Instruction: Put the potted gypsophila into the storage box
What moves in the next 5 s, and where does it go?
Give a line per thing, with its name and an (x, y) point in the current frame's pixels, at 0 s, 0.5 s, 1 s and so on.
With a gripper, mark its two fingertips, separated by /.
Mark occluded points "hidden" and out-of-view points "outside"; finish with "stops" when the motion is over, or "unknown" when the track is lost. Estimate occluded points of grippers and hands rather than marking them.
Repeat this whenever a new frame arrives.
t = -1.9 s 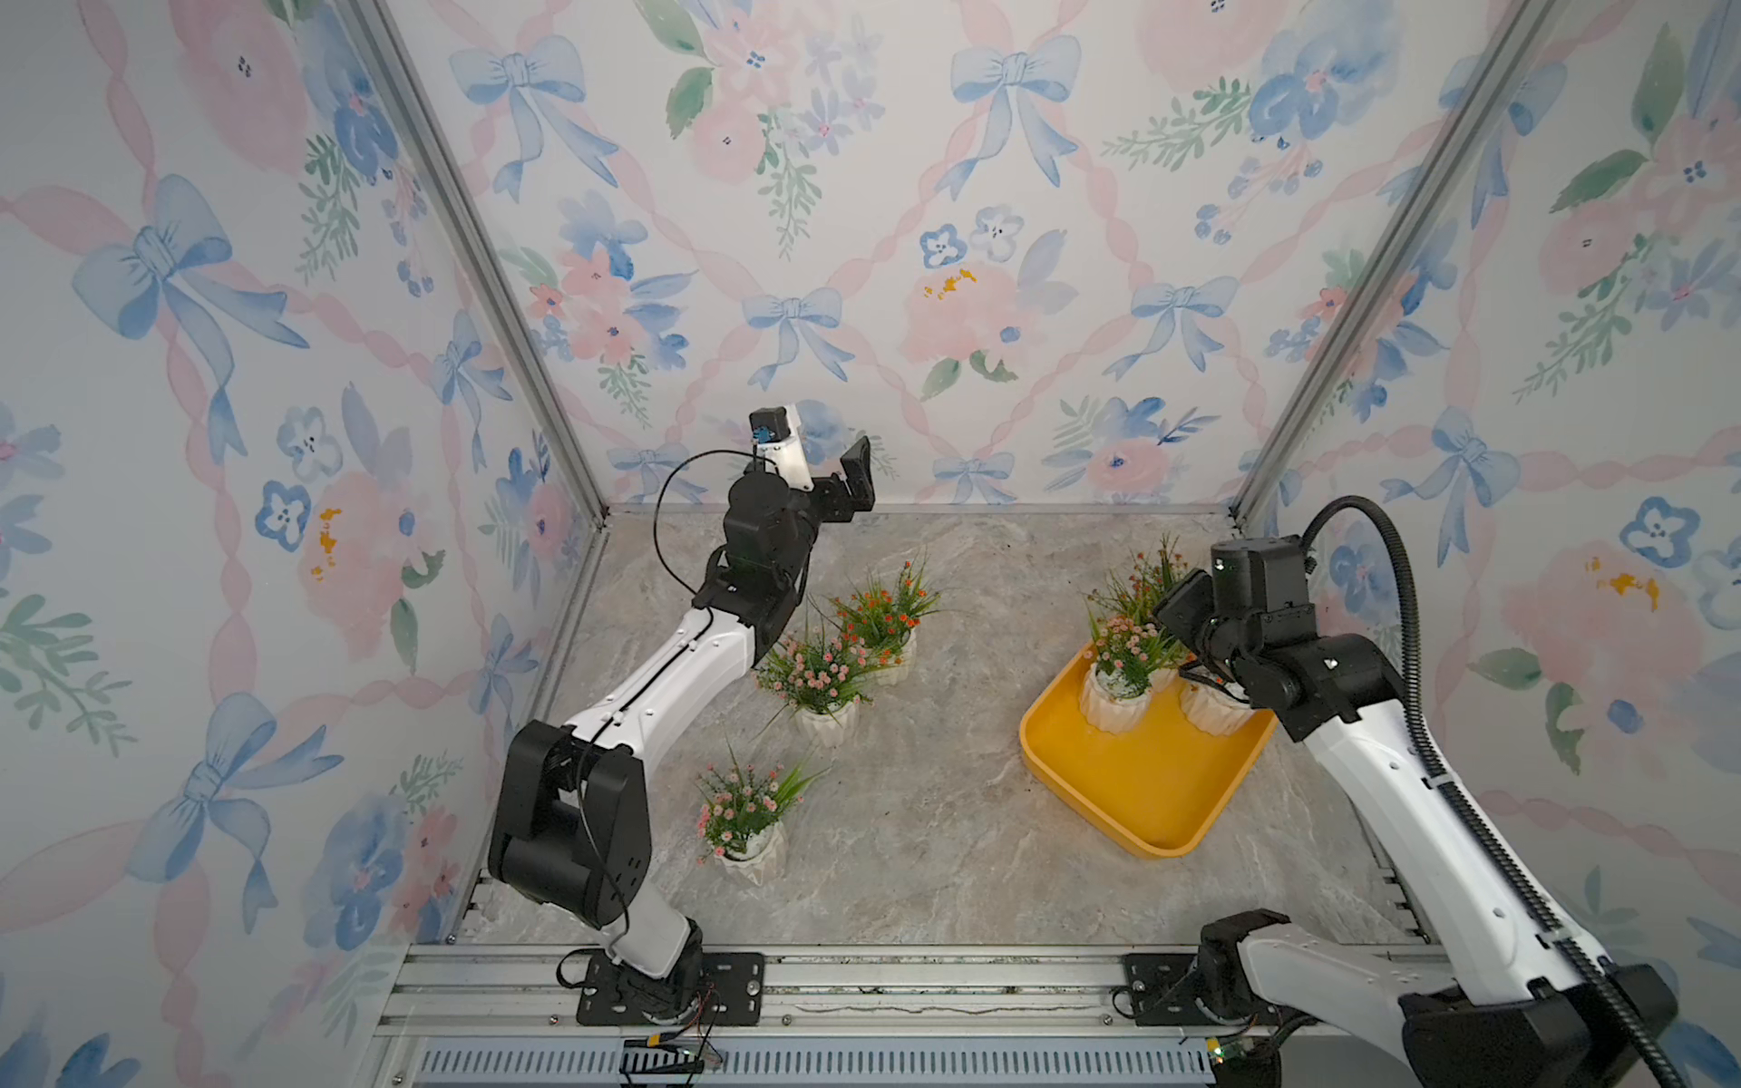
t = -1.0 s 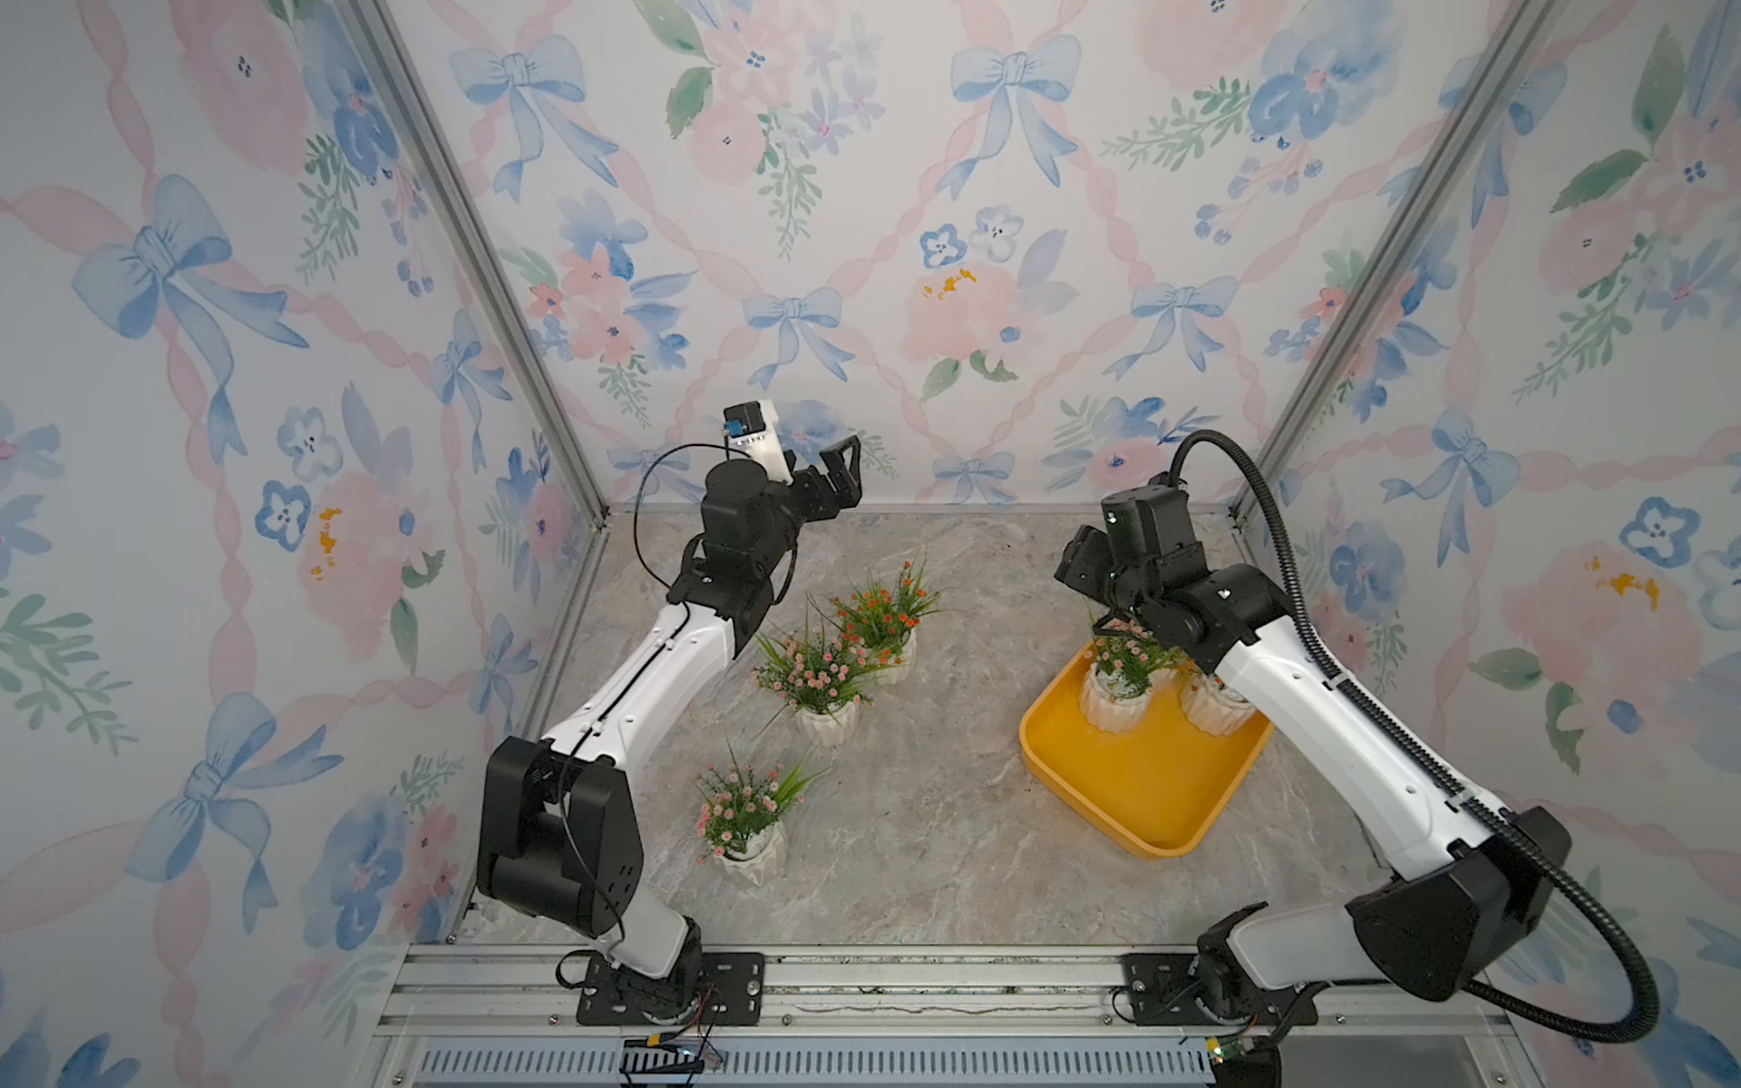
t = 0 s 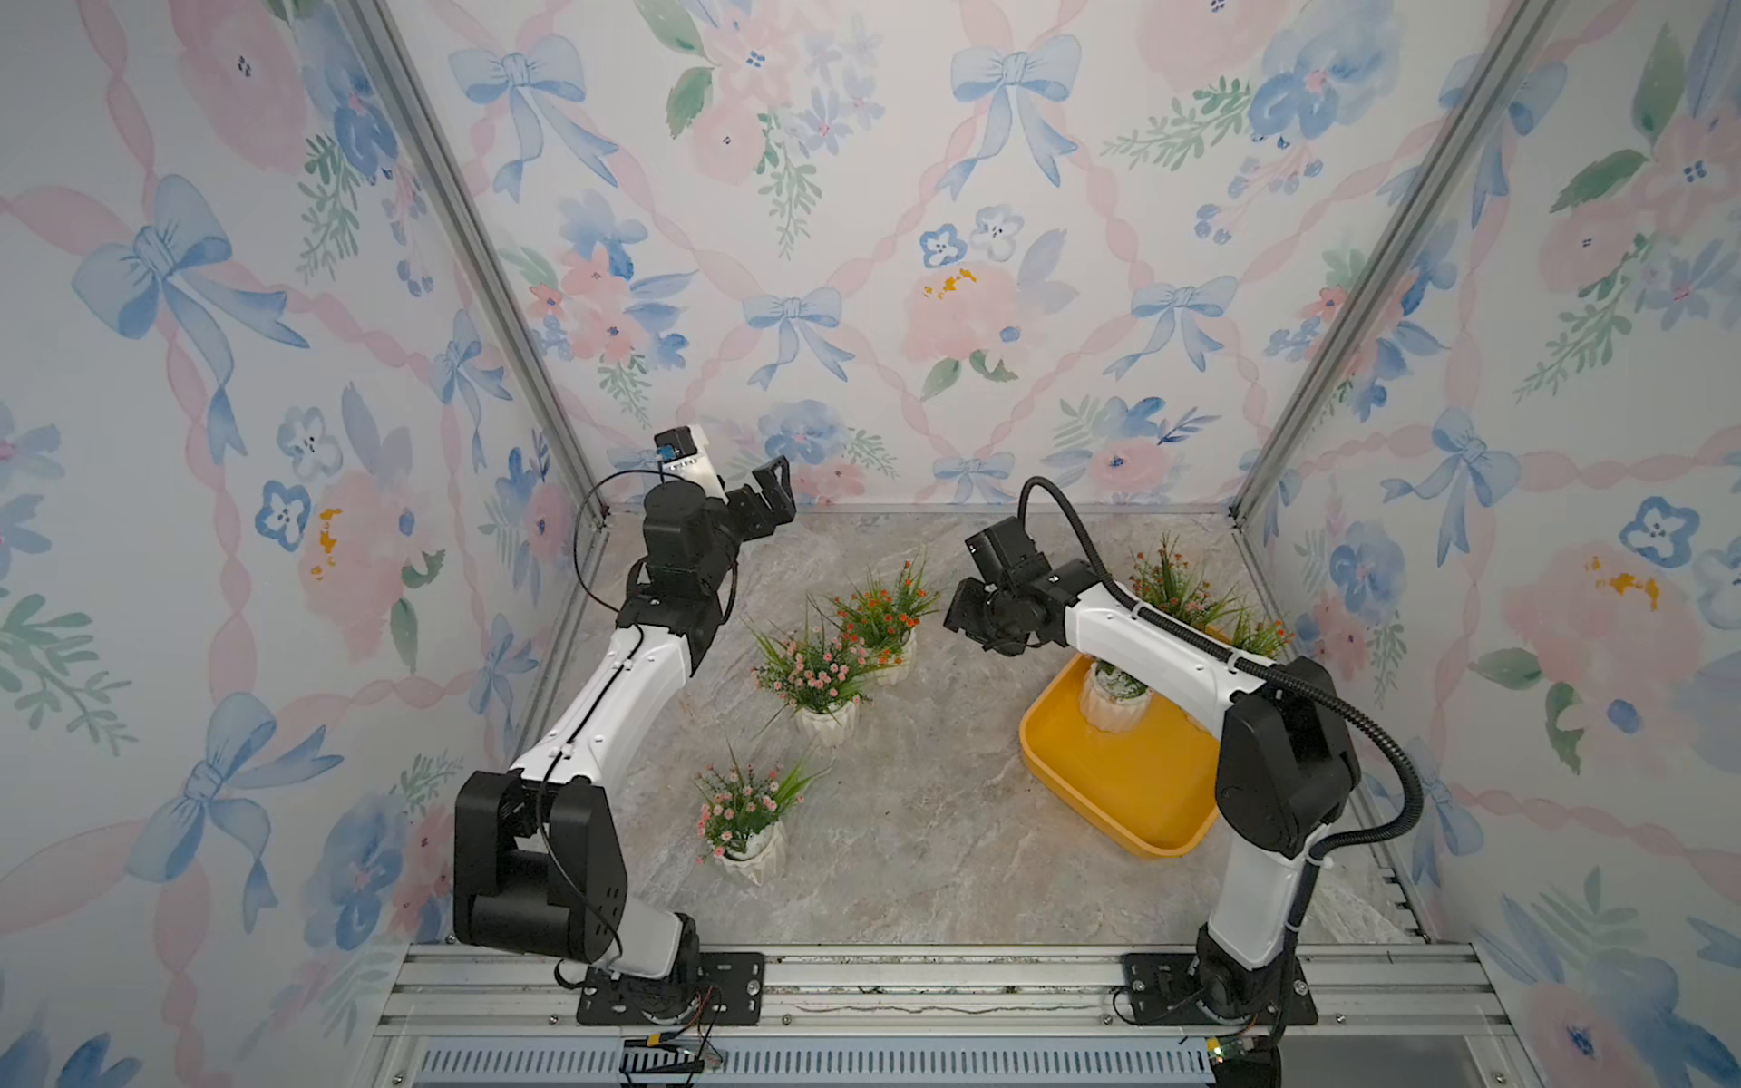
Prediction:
potted plant with orange-red flowers: (884, 626) (883, 625) (882, 623) (884, 620) (891, 618) (907, 624) (982, 650) (1082, 701) (1161, 745) stops
left gripper: (783, 457)/(794, 511) (778, 462)/(789, 519) (773, 465)/(784, 522) (764, 473)/(777, 529) (764, 471)/(777, 528) (767, 468)/(778, 526) (800, 468)/(808, 524) (842, 465)/(846, 520) (868, 460)/(871, 517) stops
right gripper: (947, 631)/(958, 604) (916, 642)/(925, 614) (897, 647)/(906, 617) (896, 638)/(902, 619) (898, 636)/(903, 620) (913, 641)/(918, 625) (988, 666)/(993, 650) (1089, 715)/(1093, 699) (1171, 758)/(1173, 742) (1184, 753)/(1187, 737) (1183, 747)/(1186, 731)

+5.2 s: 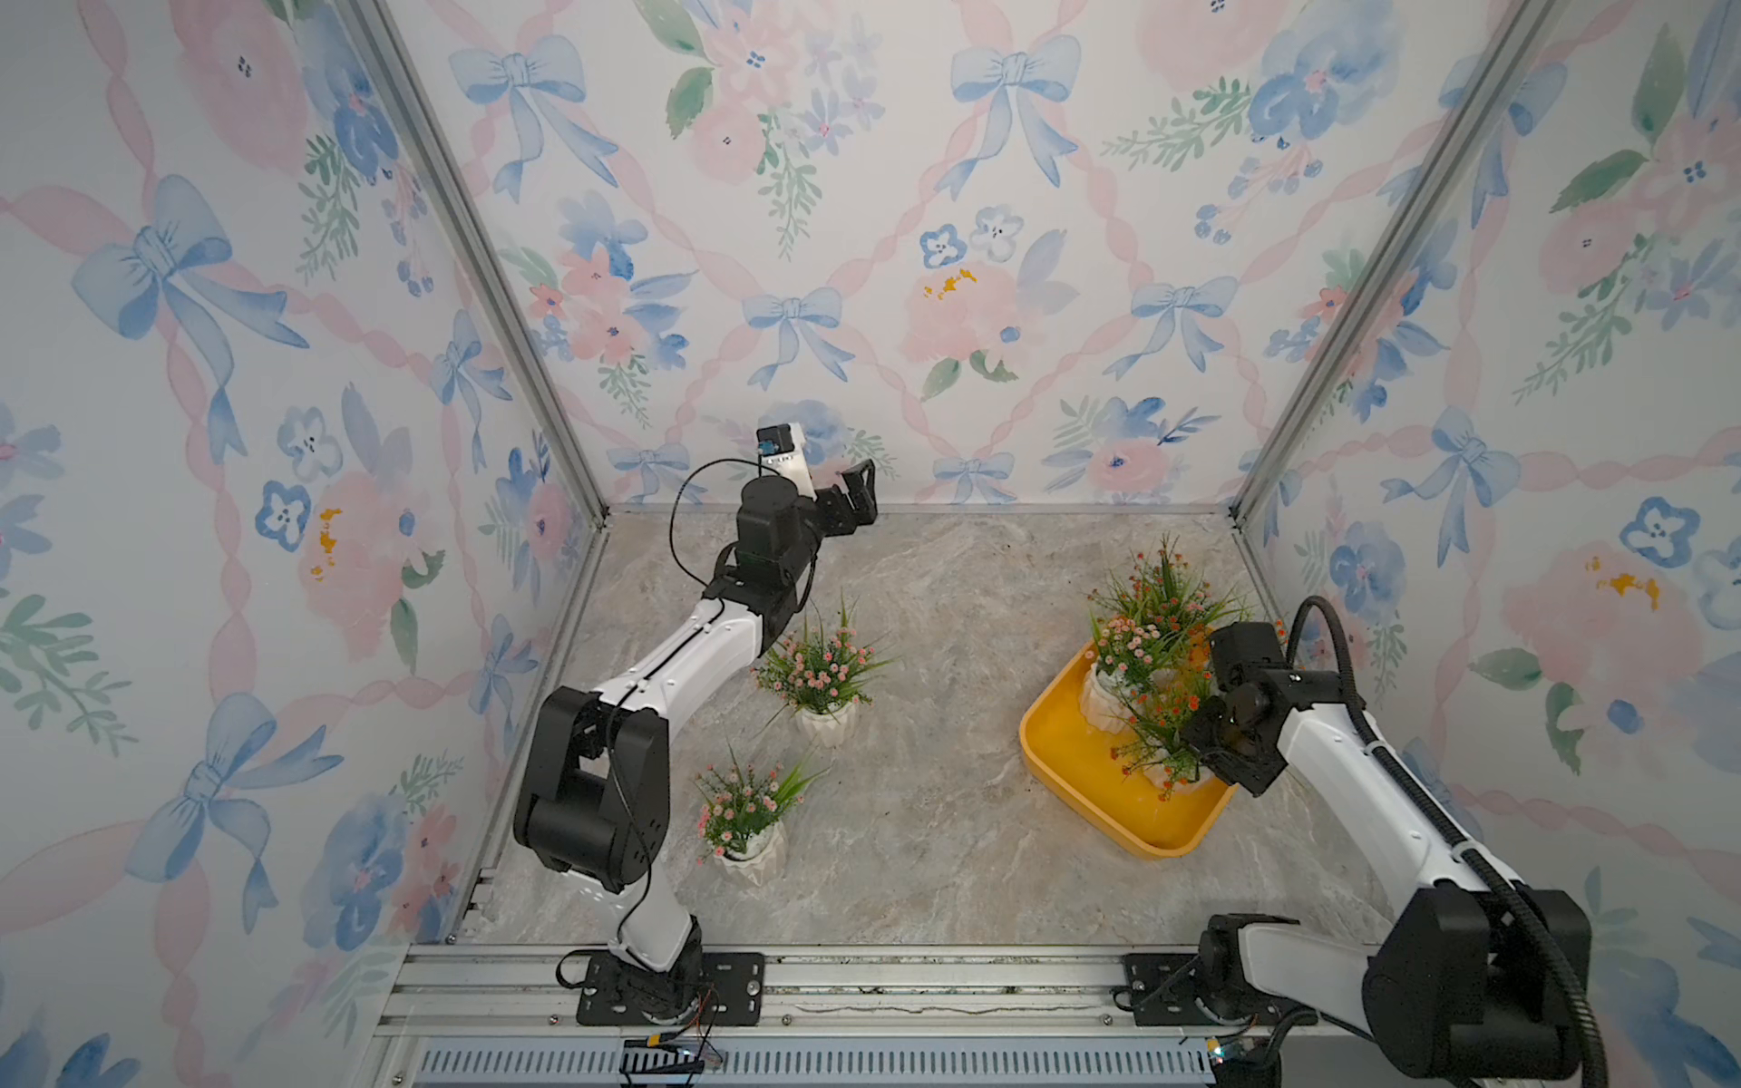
left gripper: (873, 460)/(876, 517) (869, 464)/(874, 521) (868, 463)/(873, 520) (870, 465)/(873, 522) (871, 468)/(873, 525) (869, 467)/(870, 524) (836, 461)/(842, 521) (813, 484)/(825, 541) (806, 484)/(820, 541) (789, 493)/(805, 554) (783, 504)/(800, 563)
right gripper: (1183, 745)/(1186, 729) (1183, 738)/(1186, 722) (1191, 737)/(1196, 708) (1207, 730)/(1212, 700) (1206, 725)/(1214, 695) (1145, 708)/(1156, 681) (1059, 649)/(1070, 624) (997, 644)/(1007, 617) (964, 657)/(975, 632) (921, 678)/(932, 651) (909, 716)/(919, 689)

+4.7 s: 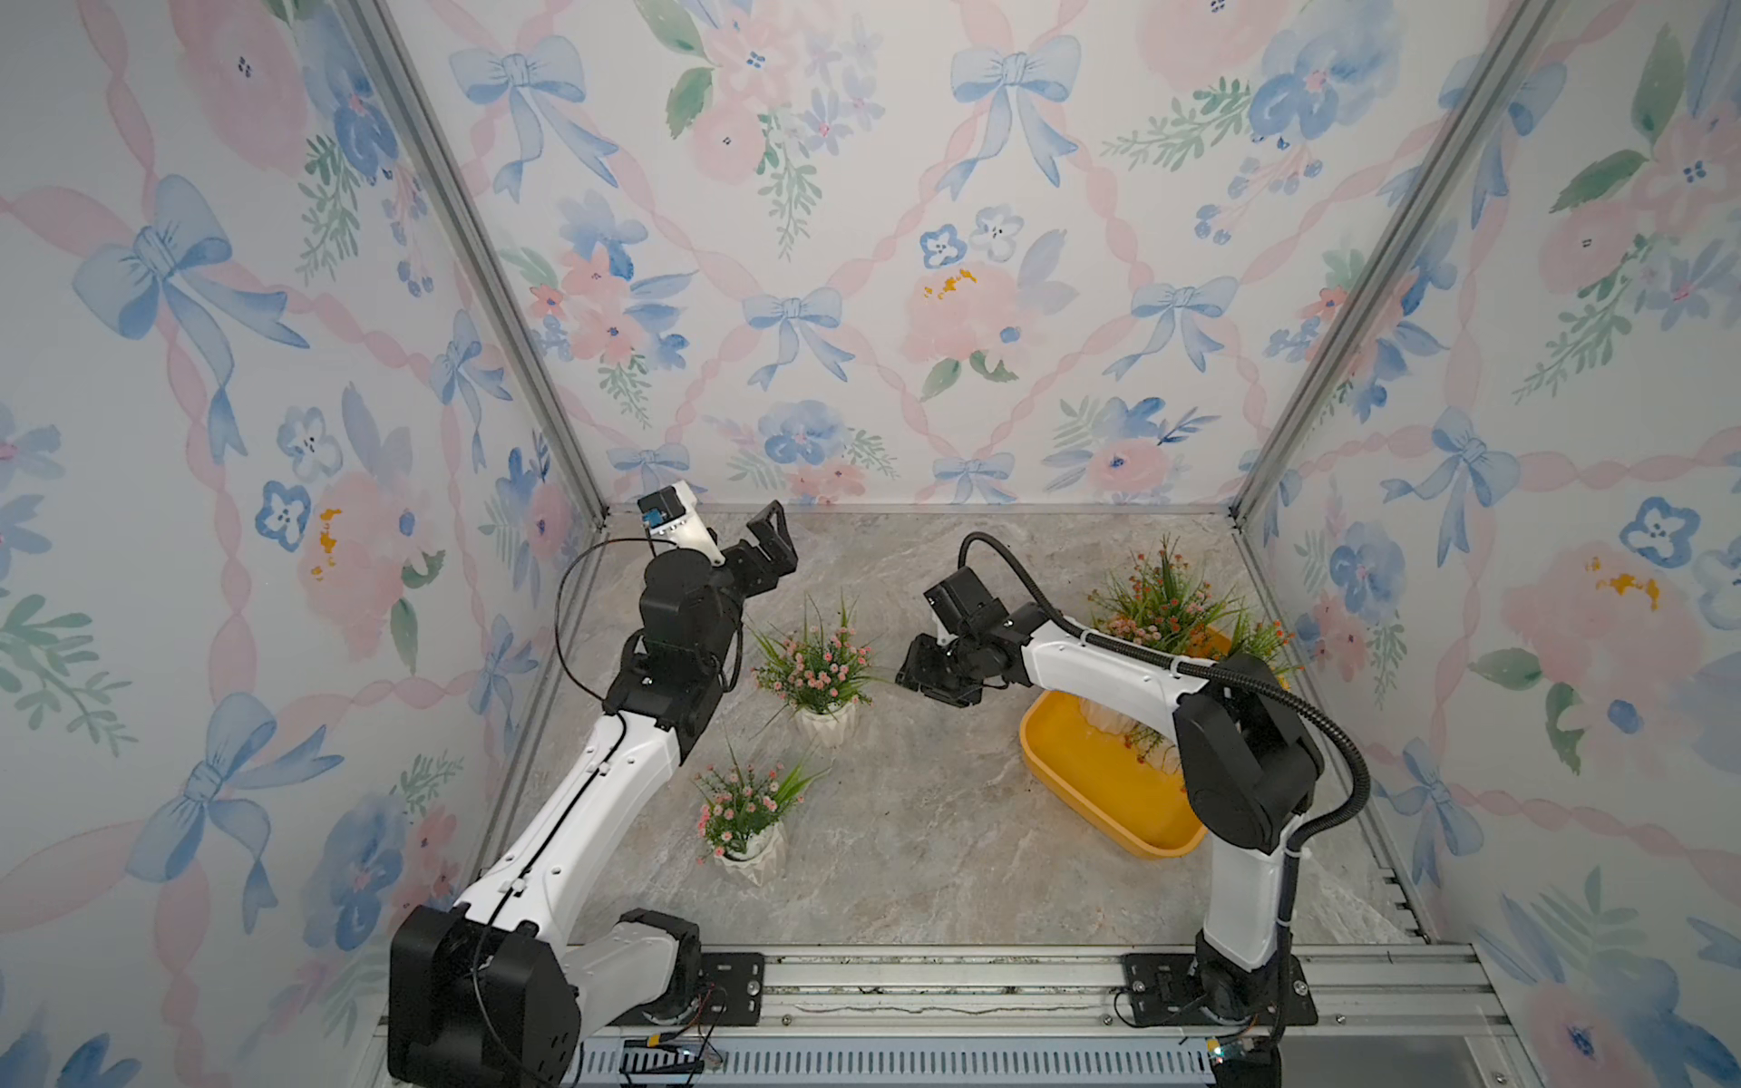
pink gypsophila in white pot: (822, 677) (822, 677) (822, 677) (821, 677) (819, 677) (823, 677) (837, 679) (896, 679) (994, 691) (1057, 709) (1079, 713)
left gripper: (778, 500)/(797, 563) (786, 506)/(802, 562) (783, 500)/(799, 554) (772, 492)/(789, 544) (767, 485)/(784, 536) (760, 484)/(779, 536) (759, 483)/(778, 535) (764, 483)/(781, 533) (792, 483)/(804, 532) (822, 484)/(832, 532) (834, 487)/(842, 536)
right gripper: (898, 688)/(909, 661) (913, 735)/(924, 707) (861, 699)/(869, 669) (845, 702)/(853, 672) (833, 699)/(841, 677) (839, 696)/(845, 680) (851, 698)/(856, 681) (908, 699)/(913, 683) (1009, 718)/(1015, 702) (1074, 741)/(1079, 725) (1095, 746)/(1101, 728)

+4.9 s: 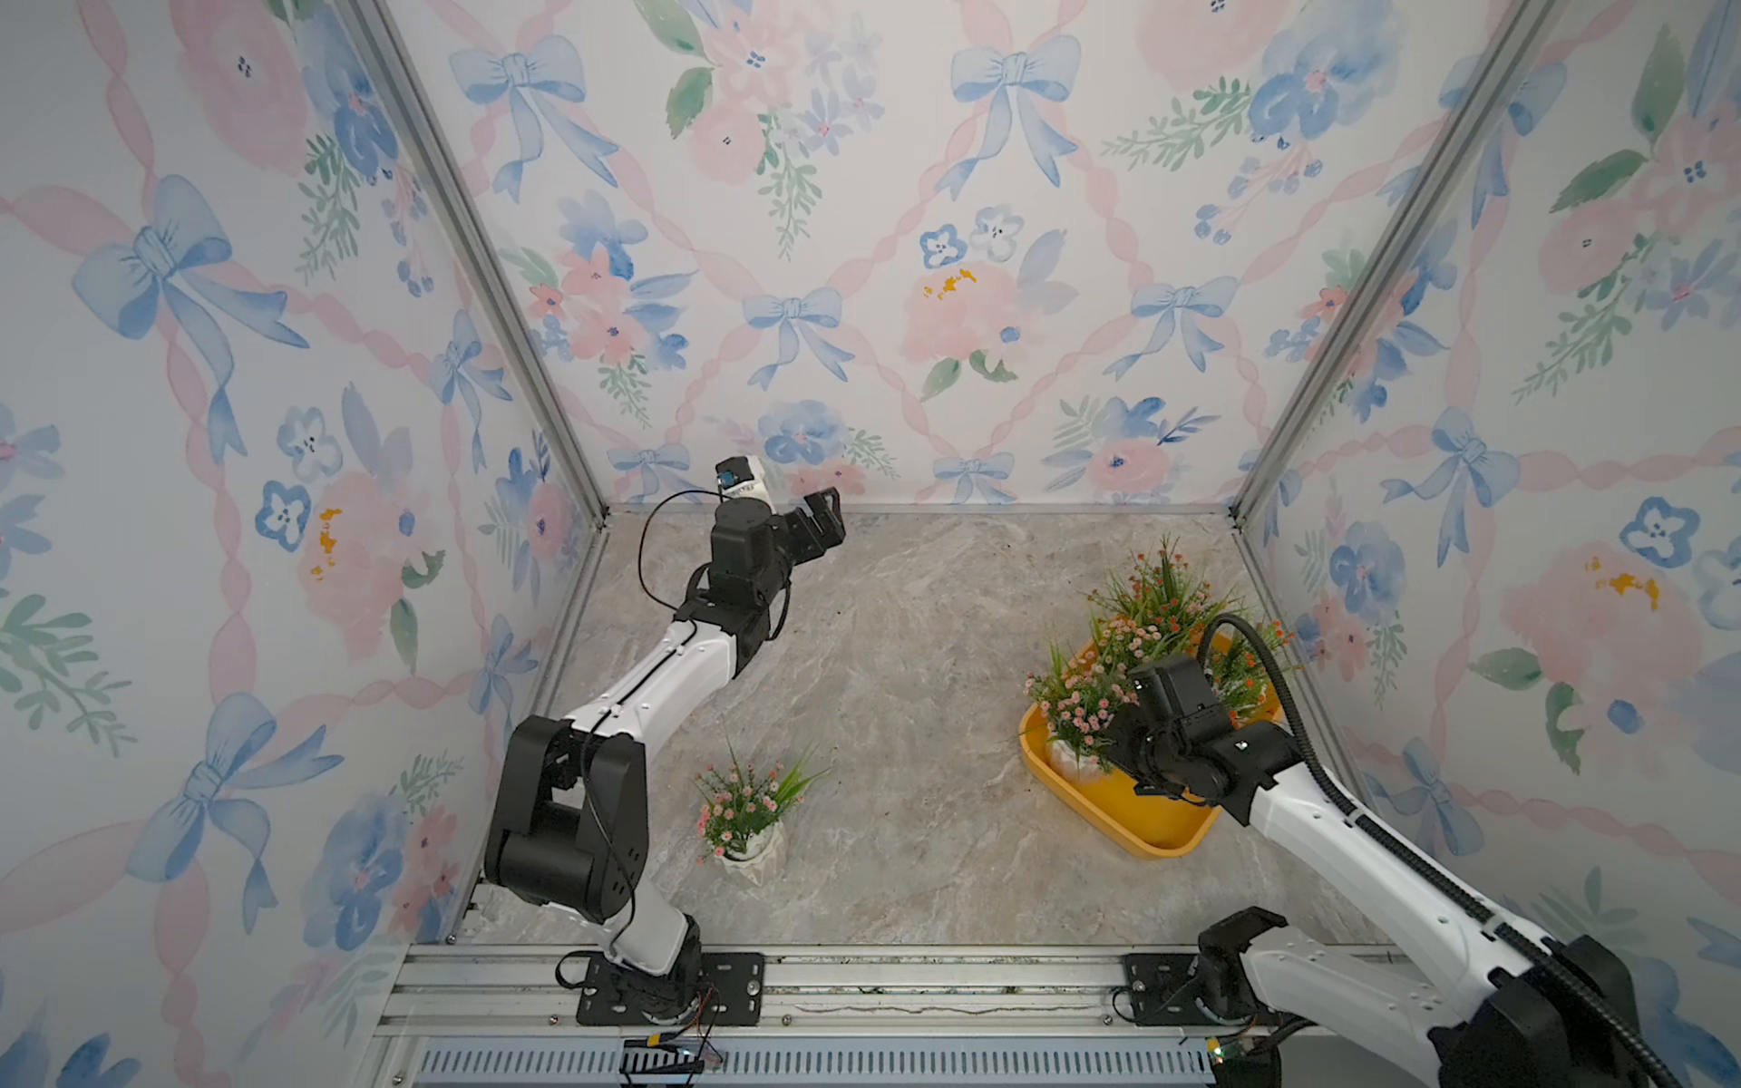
pink gypsophila in white pot: (748, 819) (748, 819) (748, 819) (748, 819) (748, 819) (747, 820) (741, 824) (757, 829) (783, 834) (794, 830) (810, 817)
left gripper: (835, 487)/(843, 536) (827, 487)/(835, 539) (811, 490)/(822, 541) (785, 506)/(800, 558) (749, 526)/(767, 577) (734, 531)/(750, 580) (727, 532)/(747, 581) (721, 529)/(743, 578) (716, 529)/(738, 578) stops
right gripper: (1099, 748)/(1104, 732) (1072, 734)/(1080, 707) (1064, 702)/(1075, 675) (990, 738)/(995, 707) (861, 794)/(858, 762) (777, 834)/(772, 801) (763, 850)/(757, 822) (776, 840)/(770, 820) (800, 829)/(791, 813) (813, 834)/(804, 820) (827, 826)/(819, 813)

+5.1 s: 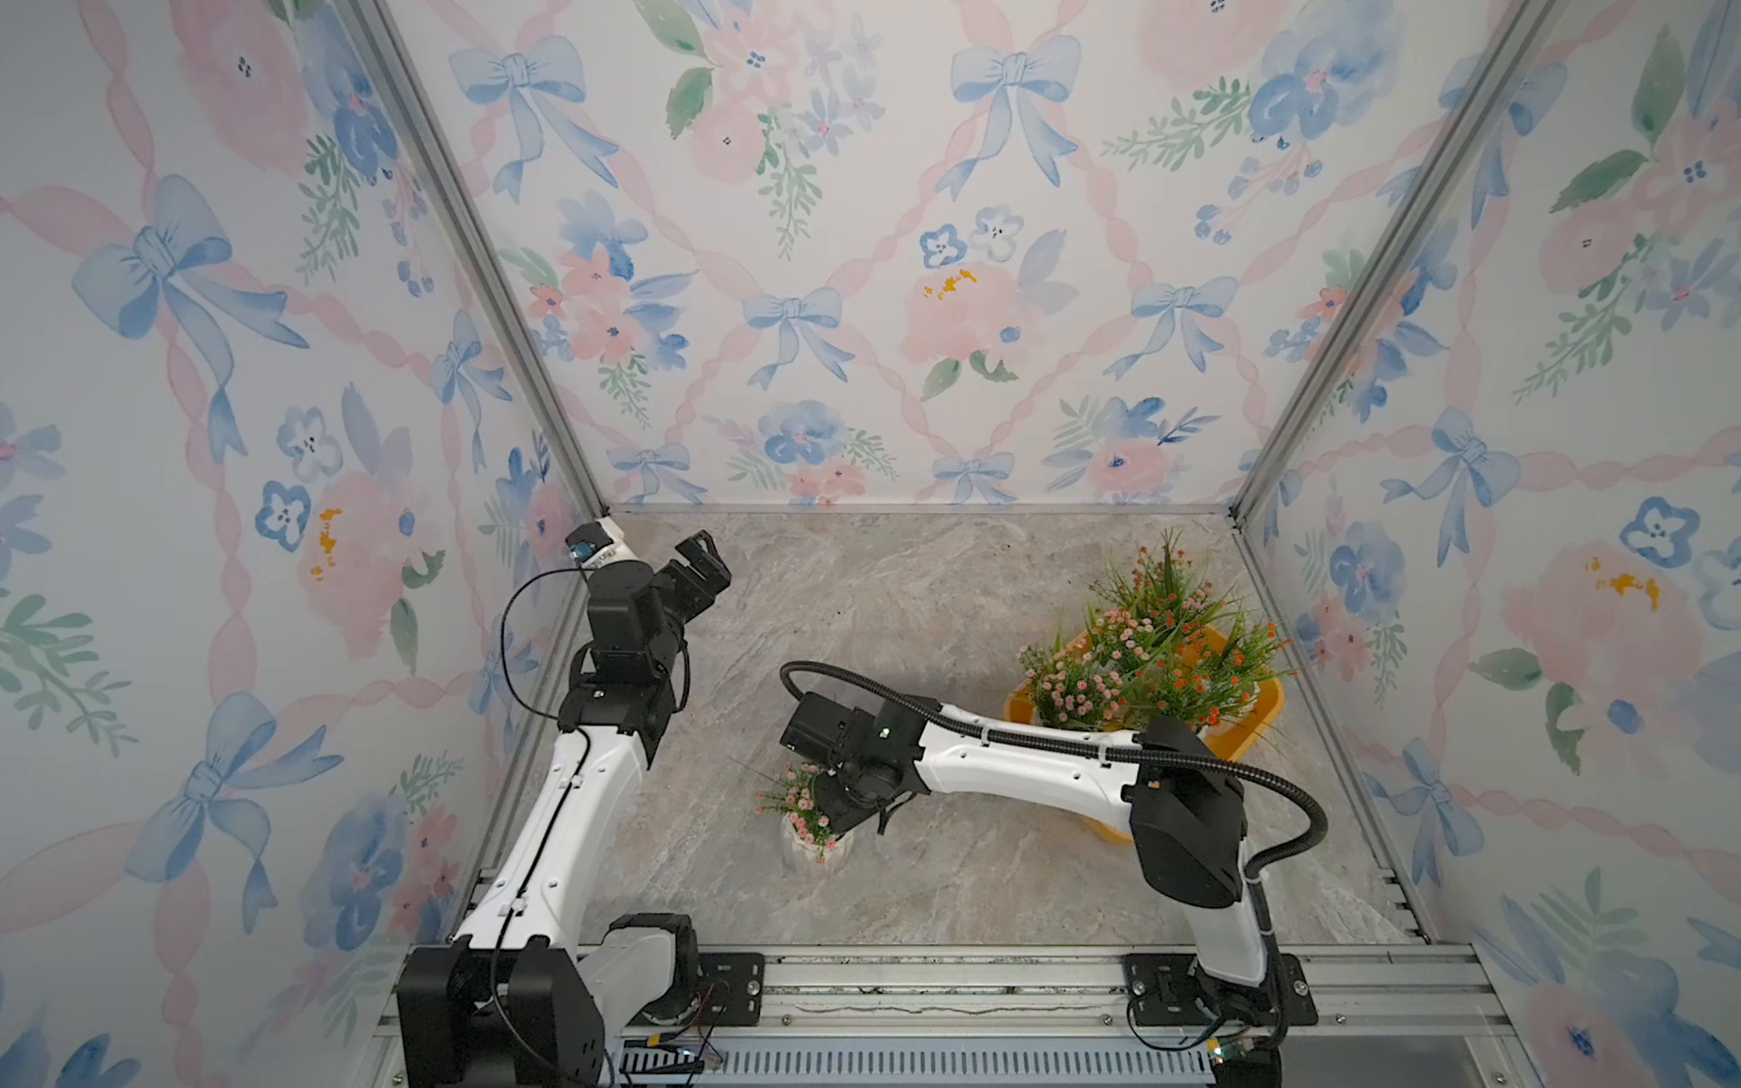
pink gypsophila in white pot: (813, 813) (895, 735) (1016, 734) (1136, 747) (1153, 760) (1144, 758) (1133, 765) (1127, 753) stops
left gripper: (707, 530)/(732, 579) (738, 520)/(755, 573) (770, 517)/(783, 570) (783, 514)/(797, 567) (772, 509)/(790, 564) (764, 512)/(785, 567) (758, 520)/(780, 576) (752, 518)/(773, 573) (760, 520)/(777, 577) (731, 594)/(708, 644) (689, 663)/(601, 702)
right gripper: (830, 824)/(822, 811) (915, 755)/(910, 739) (1038, 759)/(1035, 743) (1159, 775)/(1159, 759) (1171, 783)/(1171, 767) (1156, 775)/(1156, 759) (1139, 773)/(1140, 755) (1143, 755)/(1146, 725) (1183, 724)/(1191, 688) (1233, 709)/(1253, 668) (1284, 732)/(1311, 688)

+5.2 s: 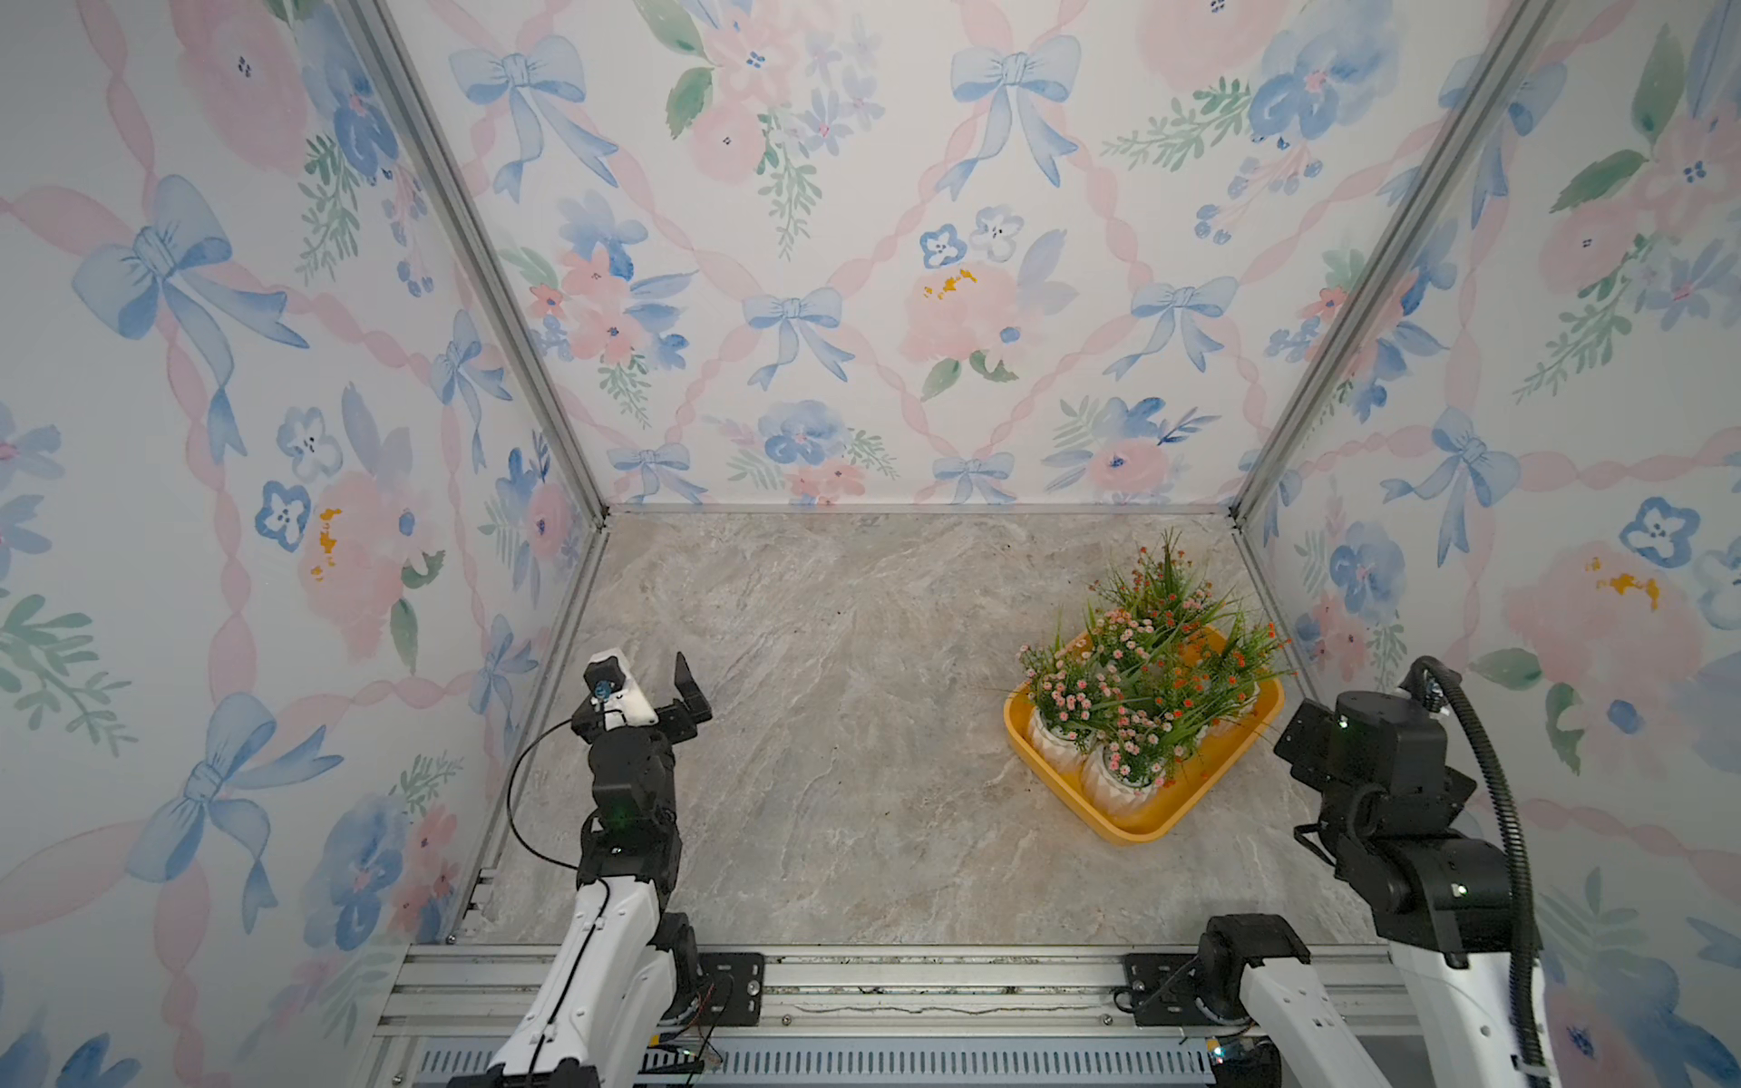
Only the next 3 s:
potted plant with small orange flowers: (1227, 666) (1227, 666) (1227, 666) (1221, 654) (1213, 645) (1206, 639) (1200, 634)
left gripper: (680, 653)/(590, 694) (693, 657)/(610, 702) (730, 650)/(651, 679) (745, 647)/(666, 669) stops
right gripper: (1276, 753)/(1303, 707) (1265, 786)/(1290, 744) (1218, 752)/(1251, 718) (1184, 715)/(1238, 685) (1180, 700)/(1240, 675) (1184, 690)/(1243, 672) (1186, 683)/(1246, 669)

